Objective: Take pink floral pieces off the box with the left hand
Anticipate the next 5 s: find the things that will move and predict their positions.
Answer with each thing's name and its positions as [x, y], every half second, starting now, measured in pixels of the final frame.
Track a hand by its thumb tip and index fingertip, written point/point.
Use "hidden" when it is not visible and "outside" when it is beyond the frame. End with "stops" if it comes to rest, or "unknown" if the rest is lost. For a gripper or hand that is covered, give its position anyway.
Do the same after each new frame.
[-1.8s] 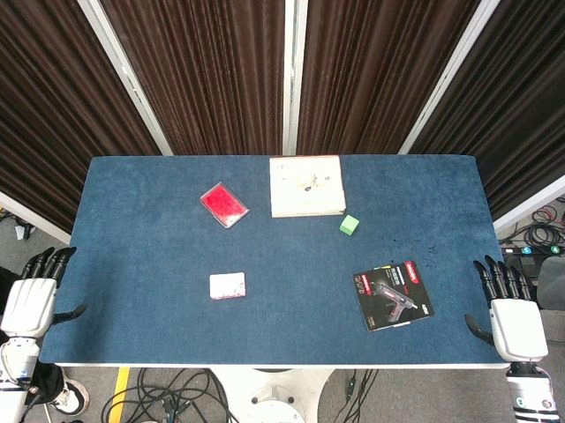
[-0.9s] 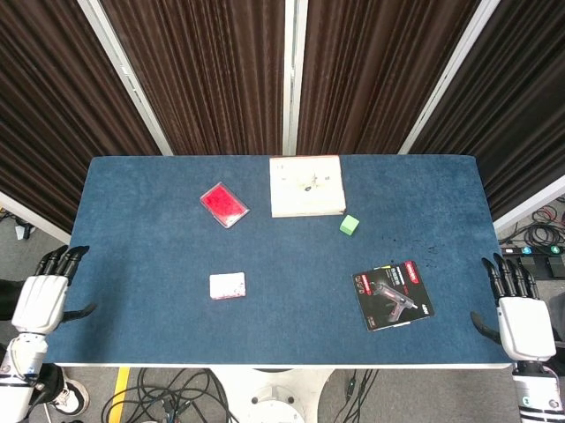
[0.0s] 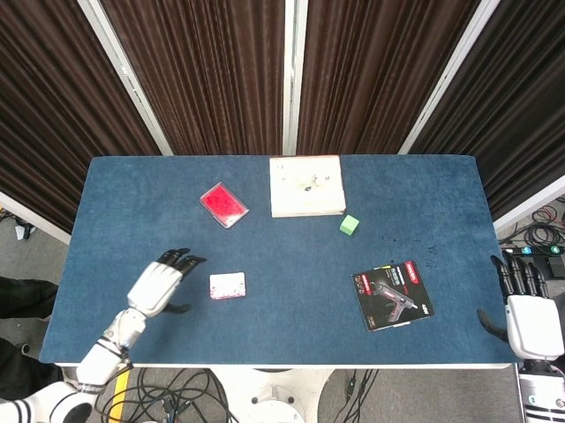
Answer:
pink floral card: [228, 286] [228, 286] [228, 286] [228, 286] [228, 286] [228, 285] [228, 285] [228, 285] [229, 284] [213, 263] [189, 245]
left robot hand: [190, 307]/[207, 259] [212, 303]/[230, 258] [218, 297]/[227, 253] [226, 300]/[234, 256] [231, 301]/[237, 258] [231, 299]/[237, 259] [232, 299]/[237, 261] [232, 299]/[236, 263] [233, 297]/[236, 262] [218, 276]/[218, 241] [196, 258]/[193, 225]
right robot hand: [478, 310]/[492, 256] [482, 310]/[496, 256] [482, 309]/[497, 256] [485, 309]/[500, 256] [487, 310]/[503, 256] stops

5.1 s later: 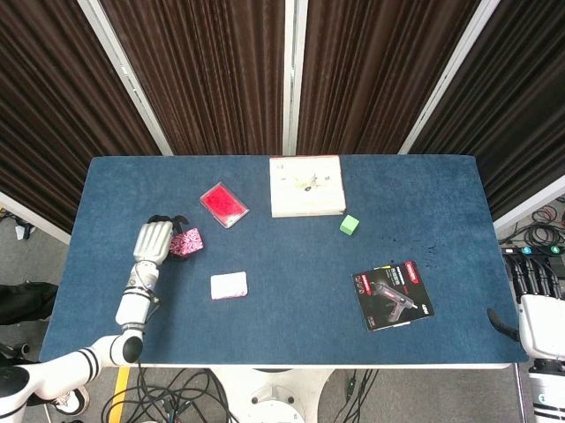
left robot hand: [192, 255]/[188, 223] [191, 258]/[189, 220] [206, 277]/[210, 236] [224, 299]/[230, 257] [229, 302]/[233, 261] [229, 301]/[232, 260] [229, 301]/[231, 260] [229, 300]/[231, 261] [229, 299]/[232, 263] stops

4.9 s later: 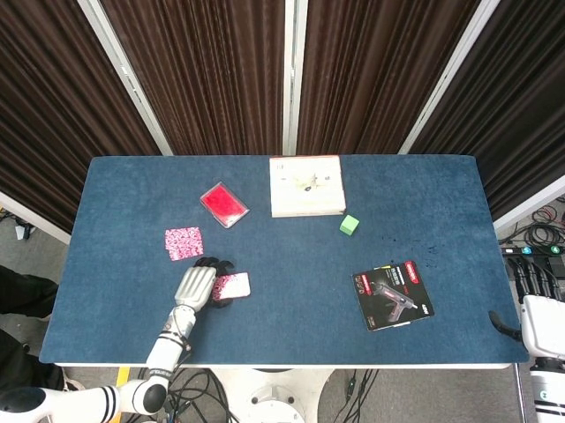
pink floral card: [231, 286] [232, 286] [232, 286] [232, 286] [232, 287] [232, 287] [233, 286] [223, 275] [196, 274] [173, 281] [169, 285]
left robot hand: [232, 300]/[234, 267] [233, 300]/[235, 266] [233, 300]/[235, 267] [233, 300]/[235, 267] [233, 301]/[235, 268] [233, 301]/[235, 268] [235, 299]/[235, 271] [223, 289]/[223, 262] [196, 289]/[194, 261] [175, 296]/[170, 268] [169, 298]/[165, 268]

